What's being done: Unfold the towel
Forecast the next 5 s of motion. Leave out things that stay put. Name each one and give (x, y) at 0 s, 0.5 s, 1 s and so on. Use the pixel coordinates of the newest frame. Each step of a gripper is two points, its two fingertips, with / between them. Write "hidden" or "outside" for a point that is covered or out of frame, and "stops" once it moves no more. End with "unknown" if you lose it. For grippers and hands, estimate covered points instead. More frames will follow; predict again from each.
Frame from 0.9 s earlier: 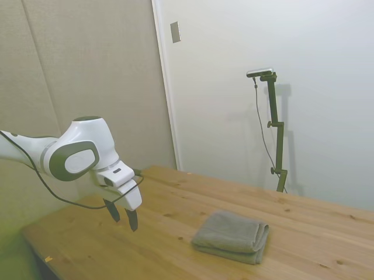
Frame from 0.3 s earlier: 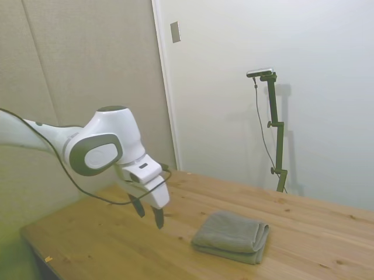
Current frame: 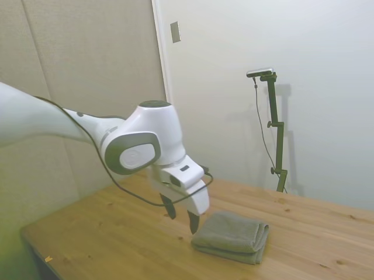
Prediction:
gray towel: (233, 237) (233, 237) (233, 237) (233, 237) (233, 237) (233, 237) (232, 237) (231, 235) (223, 233) (215, 232) (209, 232)
gripper: (194, 230)/(175, 217) (236, 250)/(214, 229) (248, 253)/(226, 229) (256, 258)/(234, 235) (255, 258)/(232, 235) (250, 253)/(236, 239) (246, 247)/(238, 239) (238, 224)/(238, 224) (213, 204)/(213, 204) (179, 204)/(179, 204) (157, 217)/(157, 217)

